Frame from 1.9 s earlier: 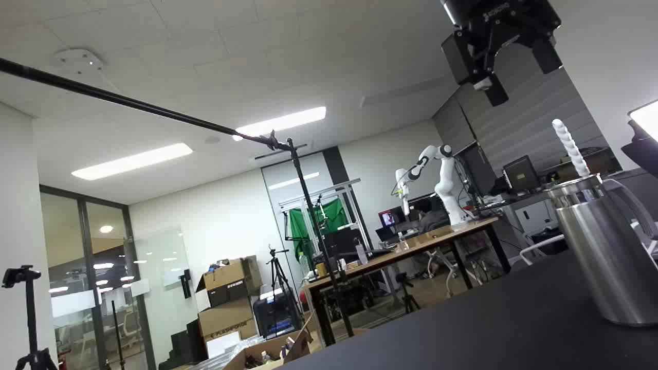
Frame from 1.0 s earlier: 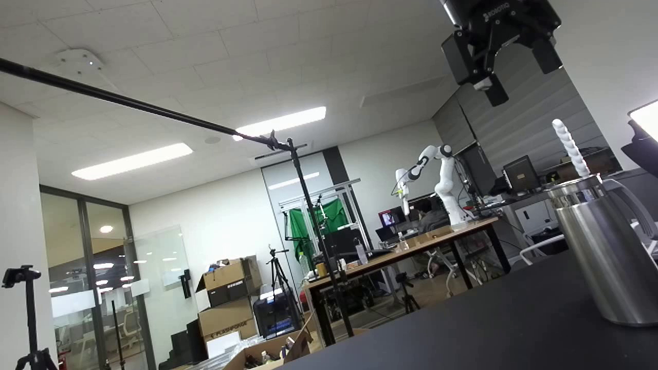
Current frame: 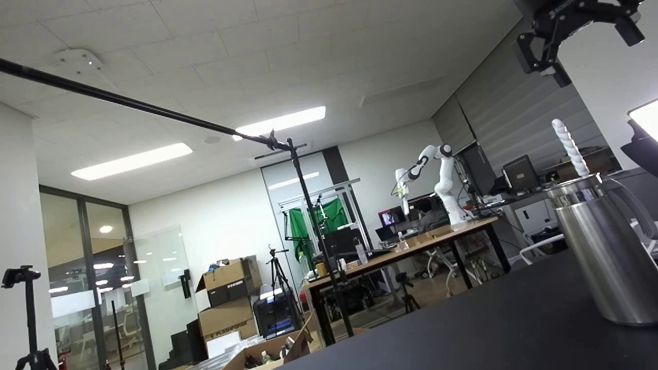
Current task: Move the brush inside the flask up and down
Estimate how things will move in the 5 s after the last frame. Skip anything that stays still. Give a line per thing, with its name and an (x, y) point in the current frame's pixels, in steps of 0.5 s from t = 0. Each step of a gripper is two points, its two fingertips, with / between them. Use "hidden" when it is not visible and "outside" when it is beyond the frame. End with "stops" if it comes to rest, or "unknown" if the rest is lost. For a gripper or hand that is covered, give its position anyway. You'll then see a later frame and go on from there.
white twisted-handle brush: (594, 214) (594, 214) (594, 214) (594, 214) (587, 206) (574, 180) (578, 167) (597, 186) (606, 199) (605, 195) (604, 192)
stainless steel flask: (610, 250) (610, 250) (610, 250) (610, 250) (610, 250) (610, 250) (610, 250) (617, 246) (622, 243) stops
gripper: (633, 45)/(569, 84) (590, 81)/(531, 110) (595, 111)/(536, 139) (599, 135)/(556, 155) (574, 145)/(563, 150) (557, 110)/(547, 115) (555, 85)/(546, 89) (583, 124)/(574, 128) (571, 112)/(562, 116) (566, 76)/(557, 81) (591, 120)/(581, 125)

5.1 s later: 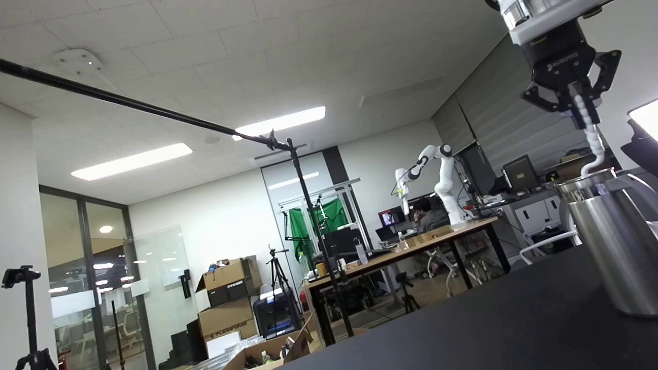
white twisted-handle brush: (604, 191) (599, 163) (613, 166) (625, 175) (617, 170) (612, 168) (613, 178) (614, 195) (588, 179) (588, 165) (603, 160)
stainless steel flask: (622, 243) (621, 243) (622, 243) (625, 243) (637, 247) (644, 248) (649, 243) (654, 235) (641, 236) (644, 234) (651, 232)
gripper: (594, 124)/(583, 128) (600, 103)/(589, 106) (604, 69)/(593, 71) (642, 117)/(630, 119) (613, 116)/(603, 119) (569, 90)/(561, 94) (588, 127)/(581, 131) (567, 148)/(561, 152) (533, 131)/(527, 135) (528, 105)/(521, 109) (558, 100)/(551, 104)

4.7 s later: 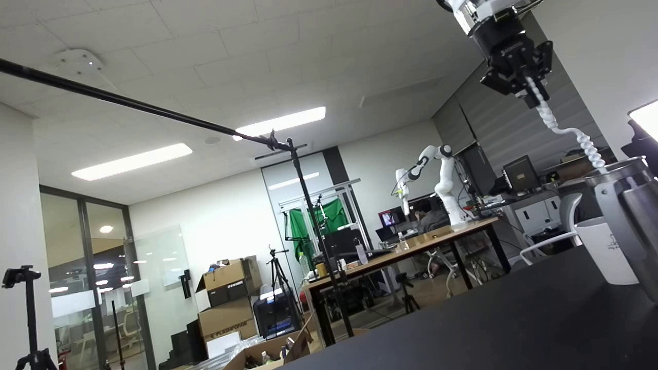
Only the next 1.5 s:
white twisted-handle brush: (595, 159) (611, 161) (621, 173) (630, 190)
gripper: (543, 102)/(535, 106) (567, 103)/(560, 107) (580, 125)/(572, 128) (588, 139)/(581, 143)

